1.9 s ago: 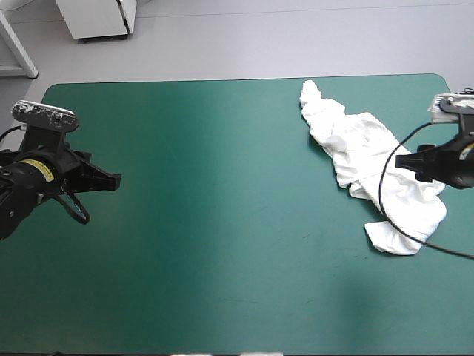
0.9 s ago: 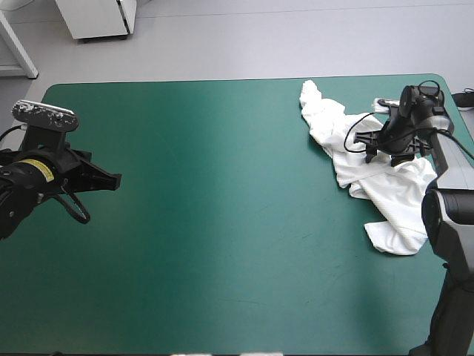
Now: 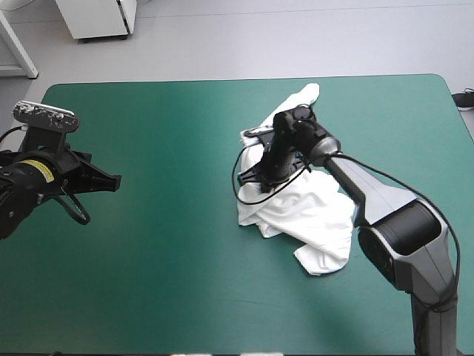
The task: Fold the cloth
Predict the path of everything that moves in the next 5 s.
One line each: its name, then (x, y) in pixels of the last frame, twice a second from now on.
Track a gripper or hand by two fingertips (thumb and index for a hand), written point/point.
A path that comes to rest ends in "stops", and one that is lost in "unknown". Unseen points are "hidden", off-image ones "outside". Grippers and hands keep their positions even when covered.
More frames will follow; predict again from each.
white T-shirt: (295, 190) (256, 233) (242, 245) stops
left gripper: (69, 155)/(91, 161) (69, 155)/(91, 161) (69, 154)/(92, 160) (99, 156)/(121, 162) (128, 158)/(151, 164) (175, 170)/(194, 176) (207, 171)/(219, 174) (210, 171)/(215, 172) (209, 171)/(213, 172) (208, 171)/(212, 172) (205, 169)/(209, 170)
right gripper: (264, 191)/(267, 192) (220, 255)/(224, 257) (216, 259)/(221, 260) (247, 255)/(255, 265) (277, 251)/(289, 269) (295, 267)/(308, 287) (298, 271)/(311, 291) (298, 271)/(311, 291) (300, 284)/(311, 299) (303, 299)/(310, 308) (308, 310)/(312, 313)

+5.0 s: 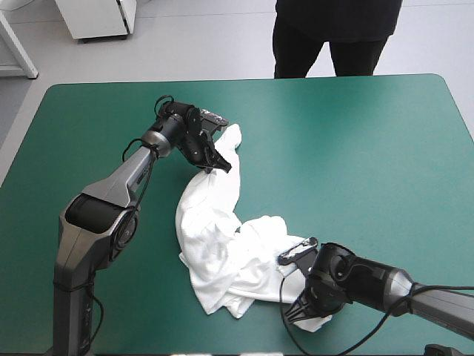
white T-shirt: (242, 245) (264, 202) (263, 190) (250, 199) (237, 207) (243, 213) (247, 213) stops
left gripper: (207, 171)/(211, 172) (182, 118)/(185, 120) (166, 108)/(170, 110) (156, 122)/(161, 124) (146, 136)/(151, 139) (174, 140)/(177, 141) (187, 139)/(191, 140) (181, 136)/(194, 139) (169, 173)/(187, 178) (154, 233)/(175, 240) (154, 273)/(175, 281)
right gripper: (306, 314)/(310, 317) (344, 217)/(347, 220) (354, 180)/(358, 183) (351, 179)/(354, 182) (347, 179)/(351, 182) (352, 165)/(356, 166) (350, 152)/(354, 153) (340, 147)/(357, 149) (342, 143)/(365, 145) (350, 140)/(374, 142) (352, 140)/(376, 142)
human hand: outside outside outside outside outside outside outside outside outside (258, 20)/(251, 36) (286, 10)/(261, 25)

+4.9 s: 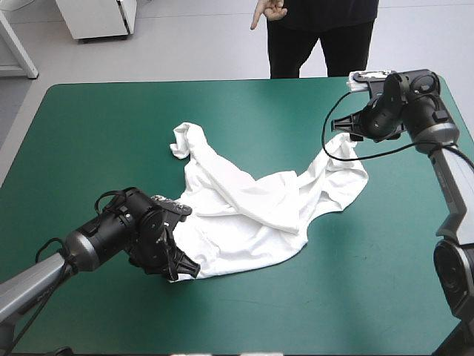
white T-shirt: (248, 211) (248, 211) (248, 211) (248, 211) (248, 210) (250, 194) (252, 161) (254, 128) (252, 127) (264, 176) (279, 209)
left gripper: (152, 272)/(174, 280) (163, 277)/(181, 285) (175, 277)/(179, 279) (175, 277)/(179, 279) (175, 274)/(179, 276) (156, 228)/(160, 230) (112, 147)/(116, 149) (68, 65)/(72, 67) outside (19, 11)/(23, 14) (162, 78)/(166, 80)
right gripper: (352, 140)/(376, 142) (352, 141)/(376, 142) (356, 150)/(380, 153) (352, 176)/(374, 177) (352, 181)/(367, 182) (355, 180)/(360, 181) outside outside outside outside (385, 91)/(389, 94)
human hand: (279, 10)/(252, 29) (318, 14)/(311, 5) outside (432, 65)/(424, 53) outside outside outside outside outside outside outside

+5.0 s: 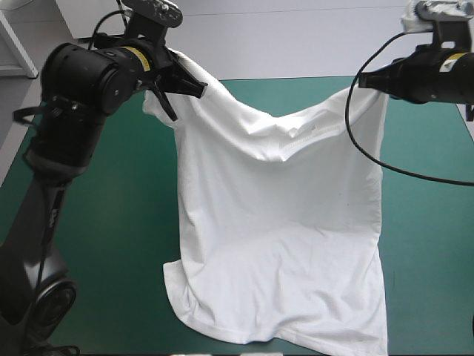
white T-shirt: (279, 209) (280, 220) (280, 230) stops
left gripper: (161, 78)/(166, 80) (174, 96)/(178, 98) (184, 112)/(190, 114) (172, 108)/(191, 113) (147, 115)/(168, 121) (124, 162)/(148, 169) (131, 224)/(155, 232) (143, 247)/(162, 254) (155, 256)/(170, 263) (164, 263)/(169, 265) (164, 263)/(169, 265)
right gripper: (385, 91)/(390, 93) (365, 103)/(369, 105) (346, 114)/(353, 115) (350, 114)/(373, 115) (363, 112)/(389, 115) (379, 136)/(406, 141) (393, 176)/(422, 182) (397, 186)/(426, 192) (398, 186)/(426, 192) (392, 208)/(420, 214) (377, 281)/(409, 290)

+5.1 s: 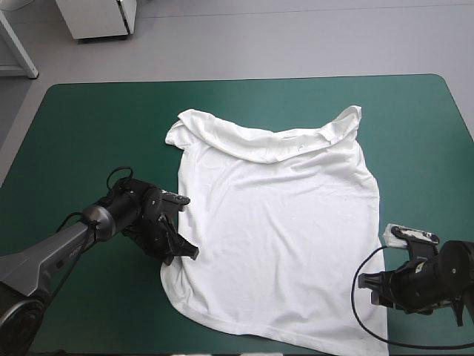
white T-shirt: (280, 230) (281, 230) (282, 229) (282, 228) (274, 182) (270, 128) (272, 127) (275, 141) (260, 134) (260, 68) (263, 93)
left gripper: (164, 263)/(169, 265) (171, 252)/(176, 254) (178, 242)/(182, 244) (179, 241)/(183, 243) (168, 175)/(173, 177) (143, 56)/(149, 59) (93, 6)/(98, 9) outside outside outside outside
right gripper: (373, 303)/(406, 311) (377, 315)/(396, 321) (380, 328)/(387, 331) (372, 314)/(376, 316) (377, 204)/(381, 206) (408, 86)/(412, 89) (446, 12)/(451, 16) outside outside outside outside

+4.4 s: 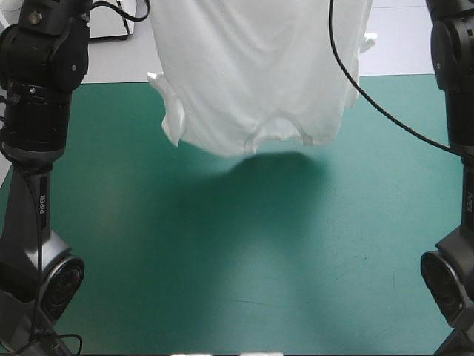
white T-shirt: (259, 63) (262, 88) (265, 114) (270, 121) (265, 157) (267, 175) (268, 187) (267, 189) stops
left gripper: outside outside (195, 99)/(198, 100) (190, 147)/(194, 149) (162, 219)/(166, 221) (154, 265)/(159, 267) (151, 295)/(157, 298) (140, 295)/(156, 301) (130, 233)/(156, 239) (144, 178)/(167, 181) (164, 169)/(186, 175)
right gripper: outside outside (332, 101)/(336, 103) (343, 154)/(348, 156) (363, 227)/(367, 230) (372, 265)/(376, 267) (375, 288)/(384, 292) (368, 288)/(396, 296) (384, 243)/(415, 249) (369, 189)/(397, 193) (363, 179)/(389, 182)

